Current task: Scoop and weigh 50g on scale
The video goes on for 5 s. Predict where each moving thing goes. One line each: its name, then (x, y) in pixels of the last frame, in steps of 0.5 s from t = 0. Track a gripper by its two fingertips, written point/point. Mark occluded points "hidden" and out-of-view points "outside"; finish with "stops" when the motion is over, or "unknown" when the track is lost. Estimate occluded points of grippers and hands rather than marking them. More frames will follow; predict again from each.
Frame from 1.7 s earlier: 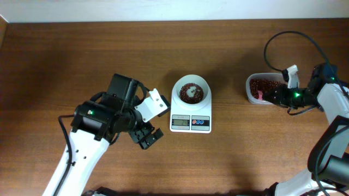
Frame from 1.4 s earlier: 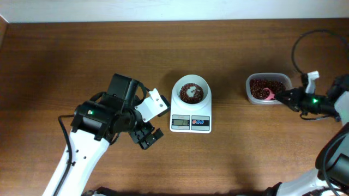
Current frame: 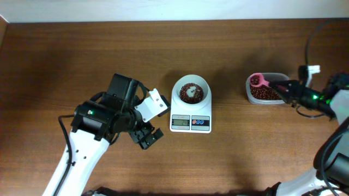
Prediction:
pink plastic scoop: (270, 84) (227, 90) (209, 87) (208, 82) (205, 83) (205, 83) (207, 83) (207, 82) (284, 79) (282, 83) (280, 87)
robot's right gripper: (268, 84)/(268, 84) (218, 91)/(218, 91) (206, 84)/(206, 84) (206, 82)/(206, 81) (205, 83)/(205, 83) (203, 85)/(203, 85) (207, 85)/(207, 85) (208, 84)/(208, 83) (282, 81)/(282, 81) (281, 87)/(281, 87) (271, 87)/(271, 87)

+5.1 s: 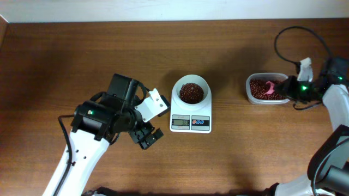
pink plastic scoop: (279, 88) (278, 82) (266, 79) (222, 81) (217, 83) (213, 84) (206, 85) (204, 85) (238, 79) (273, 73) (275, 80)
robot's right gripper: (275, 88)/(276, 88) (292, 86)/(292, 86) (261, 78)/(261, 78) (217, 82)/(217, 82) (209, 83)/(209, 83) (211, 84)/(211, 84) (204, 86)/(204, 86) (203, 86)/(203, 86) (205, 82)/(205, 82) (272, 78)/(272, 78) (264, 91)/(264, 91)

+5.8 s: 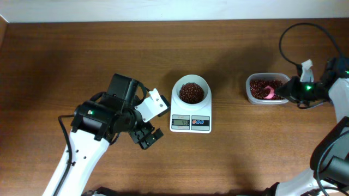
pink plastic scoop: (278, 91) (271, 86) (247, 84) (227, 82) (221, 84) (215, 84) (207, 84) stops
robot's right gripper: (276, 91)/(276, 91) (287, 84)/(287, 84) (264, 77)/(264, 77) (222, 84)/(222, 84) (218, 86)/(219, 86) (214, 84)/(214, 84) (206, 84)/(206, 84) stops

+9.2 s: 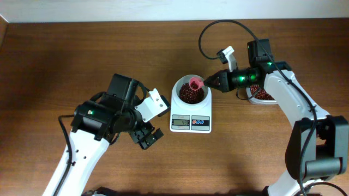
pink plastic scoop: (207, 83) (207, 83) (210, 82) (266, 83) (288, 87) (283, 91) (293, 78) (301, 80) (294, 111) (280, 131) (269, 141)
robot's right gripper: (205, 83)/(205, 83) (205, 82)/(205, 82) (211, 82)/(211, 82) (262, 80)/(262, 80) (290, 88)/(290, 88) (282, 91)/(283, 91) (282, 82)/(282, 82) (318, 93)/(318, 93) (309, 140)/(309, 140) (276, 128)/(276, 128) (267, 136)/(271, 142)

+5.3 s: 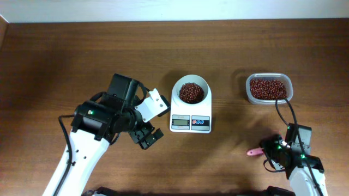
robot's right gripper: (263, 141)/(269, 152) (269, 110)/(282, 129) (271, 102)/(285, 116) (281, 104)/(302, 122) (280, 108)/(302, 127) (266, 104)/(294, 111) (267, 113)/(294, 117) (261, 117)/(289, 119) (257, 118)/(286, 117) (258, 117)/(286, 118) (253, 121)/(280, 123)

